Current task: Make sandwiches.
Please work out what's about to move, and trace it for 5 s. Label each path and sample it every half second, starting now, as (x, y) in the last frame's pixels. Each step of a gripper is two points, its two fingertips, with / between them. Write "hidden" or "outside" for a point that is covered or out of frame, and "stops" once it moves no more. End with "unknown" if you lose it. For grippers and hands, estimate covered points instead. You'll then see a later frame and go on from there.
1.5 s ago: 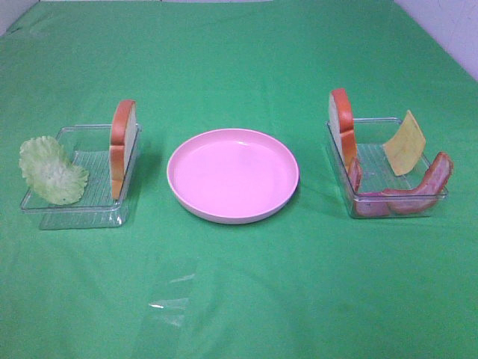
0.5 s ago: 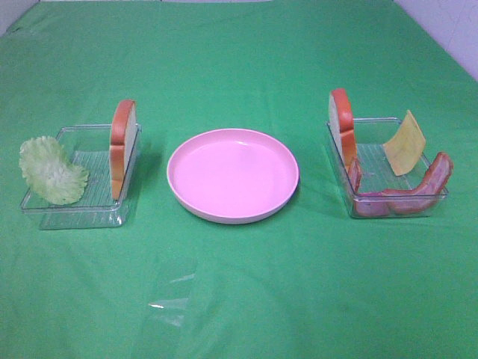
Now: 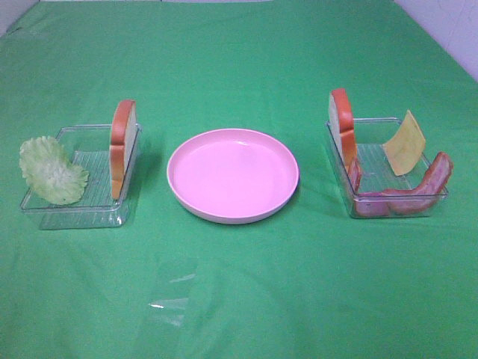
bread slice: (123, 148) (123, 148) (123, 148) (123, 148) (123, 148) (123, 148) (123, 148) (120, 150) (108, 144) (125, 87) (178, 90)
left gripper: outside outside outside (8, 52)/(90, 38) (66, 101)/(142, 99) (92, 130)/(161, 128) (99, 138)/(156, 137) (108, 135)/(134, 137) (99, 127)/(118, 128) (112, 67)/(132, 68) (162, 71)/(182, 70)

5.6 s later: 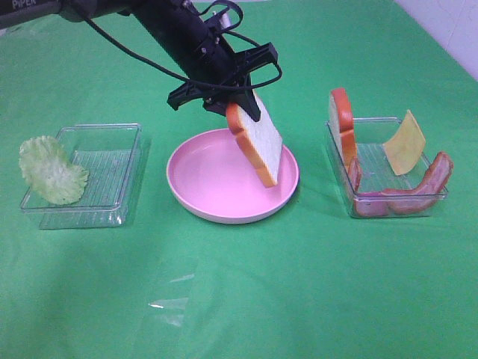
bread slice: (255, 139) (257, 155) (243, 162) (231, 173) stops
left gripper: (239, 123)/(257, 120) (240, 139)/(258, 137) (211, 151)/(269, 137) (190, 117)/(256, 105) (135, 37)/(207, 28) (46, 45)/(112, 40) (0, 104)/(44, 101) (0, 151)/(49, 148) (8, 162)/(60, 161) (24, 157)/(55, 157) (39, 152)/(49, 152)

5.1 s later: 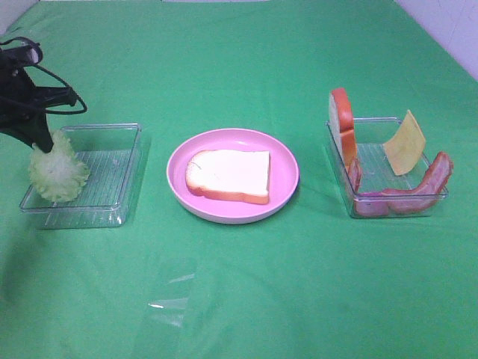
green lettuce leaf: (58, 168) (130, 149) (203, 131) (258, 130) (266, 153) (249, 163) (237, 169) (237, 167) (235, 169) stops
left gripper: (41, 151)/(49, 152) (116, 133)/(123, 133) (191, 115)/(197, 114) (248, 115)/(255, 113) (258, 139)/(265, 137) (236, 149)/(243, 148) (218, 157)/(224, 157) (217, 157)/(227, 156) (201, 154)/(239, 152) (176, 122)/(240, 122) (127, 52)/(199, 62)

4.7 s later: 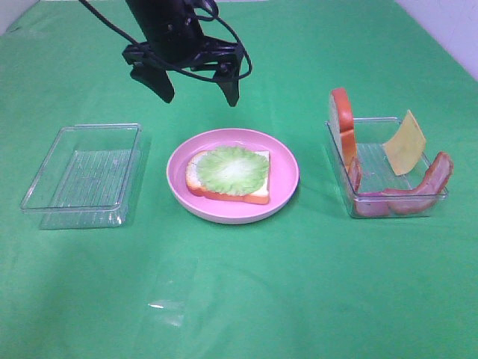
left gripper: (168, 102)/(233, 105) (106, 26)/(183, 40) outside outside outside outside outside outside outside outside outside

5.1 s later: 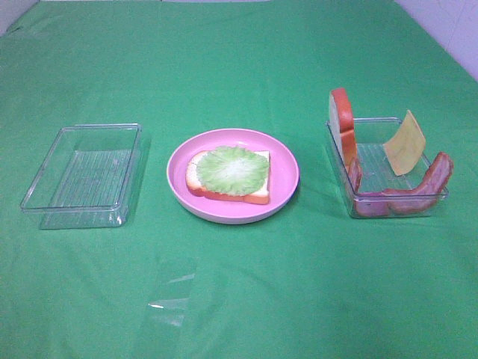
bacon strip: (423, 190) (423, 190) (423, 190) (423, 190) (423, 190) (423, 190) (431, 177) (446, 154) (461, 130) (424, 111) (344, 95)
right gripper: outside (446, 126)/(477, 126) (422, 127)/(477, 127) (424, 136)/(477, 136) (426, 148)/(472, 147) (426, 163)/(458, 162) (437, 156)/(456, 155) (456, 127)/(467, 128) (475, 99)/(477, 101) (438, 80)/(442, 82) (353, 67)/(360, 70)

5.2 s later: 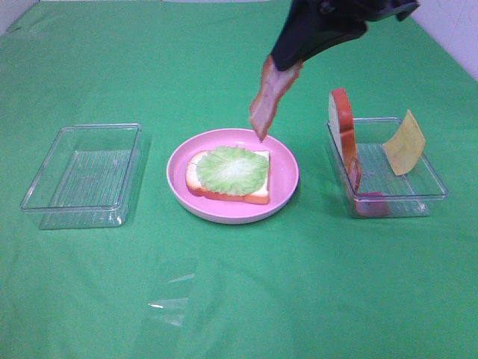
bacon strip: (273, 93) (217, 123) (201, 141) (213, 153) (229, 163) (238, 169) (242, 171) stops
right gripper: (276, 67)/(283, 70) (218, 103)/(225, 105) (195, 130)/(201, 131) (199, 144)/(226, 142) (208, 156)/(257, 150) (233, 105)/(299, 90) (264, 77)/(337, 56) (294, 117)/(364, 97) (324, 156)/(391, 138) (325, 184)/(390, 169) (342, 185)/(372, 178)

